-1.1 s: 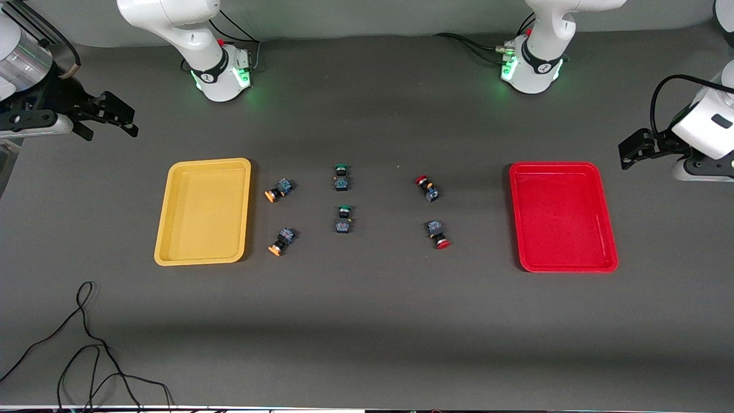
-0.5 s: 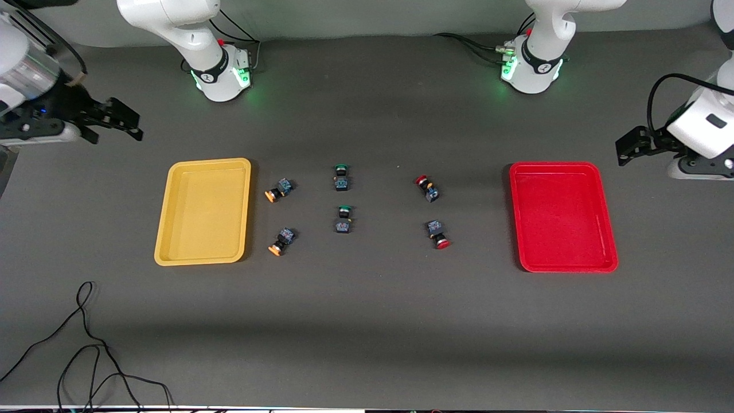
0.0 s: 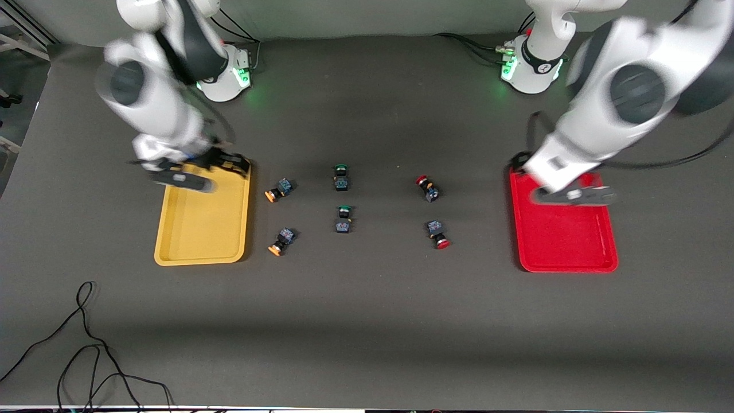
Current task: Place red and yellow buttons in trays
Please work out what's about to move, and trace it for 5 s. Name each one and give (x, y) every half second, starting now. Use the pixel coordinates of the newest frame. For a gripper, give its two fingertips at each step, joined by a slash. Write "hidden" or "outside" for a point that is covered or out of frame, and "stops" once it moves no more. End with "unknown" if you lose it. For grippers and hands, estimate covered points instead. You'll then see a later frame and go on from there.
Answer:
yellow push button: (279, 190) (279, 190) (279, 190) (265, 187) (232, 185) (204, 189) (210, 194) hidden hidden (210, 195) hidden
yellow push button: (282, 241) (282, 241) (282, 241) (282, 241) (282, 241) (282, 241) (282, 241) (282, 241) (282, 241) (279, 240) (254, 233)
red push button: (427, 188) (427, 188) (427, 188) hidden hidden hidden (553, 162) (546, 188) (542, 193) hidden hidden
robot's left gripper: (520, 175)/(563, 175) (445, 198)/(478, 188) (420, 195)/(447, 184) (419, 197)/(437, 188) (430, 191)/(440, 186) (507, 160)/(520, 157) (539, 173)/(551, 172) (539, 193)/(549, 193) (540, 195)/(567, 194) (484, 207)/(520, 202) (435, 244)/(464, 231)
robot's right gripper: (214, 169)/(247, 176) (265, 183)/(291, 195) (271, 183)/(293, 195) (274, 187)/(284, 193) (225, 181)/(237, 188) (201, 186)/(212, 191) (190, 190)/(214, 201) (252, 216)/(279, 231) (274, 228)/(298, 242) (279, 233)/(290, 240) (255, 224)/(266, 231)

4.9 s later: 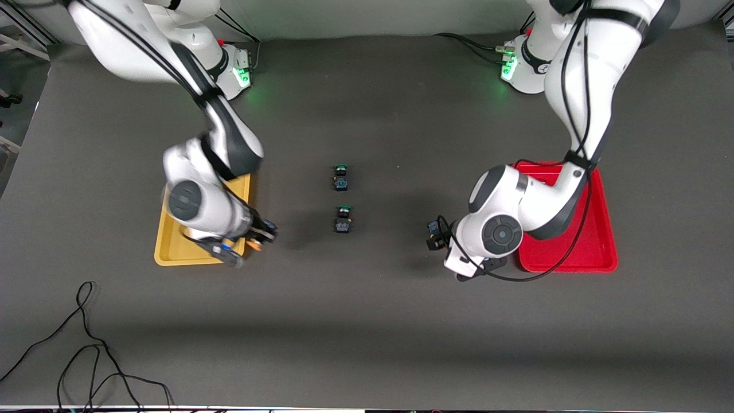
yellow push button: (263, 235) (217, 227) (214, 231) stops
red push button: (437, 234) (437, 234) (437, 234) (445, 226) (500, 178) (558, 139) (610, 174) (574, 215) stops
robot's left gripper: (436, 240)/(466, 228) (427, 246)/(453, 233) (434, 240)/(446, 235) (445, 232)/(457, 226) (499, 186)/(515, 180) (558, 148)/(575, 144) (605, 182)/(620, 182) (566, 219)/(578, 219) (568, 216)/(595, 218) (609, 170)/(653, 173) (611, 156)/(660, 158)
robot's right gripper: (263, 227)/(274, 234) (200, 222)/(211, 228) (212, 225)/(222, 230) (196, 223)/(219, 234) (150, 189)/(180, 197) (94, 142)/(134, 140) (98, 145)/(138, 142) (102, 149)/(142, 145) (99, 147)/(139, 144) (96, 147)/(138, 144) (101, 156)/(143, 153)

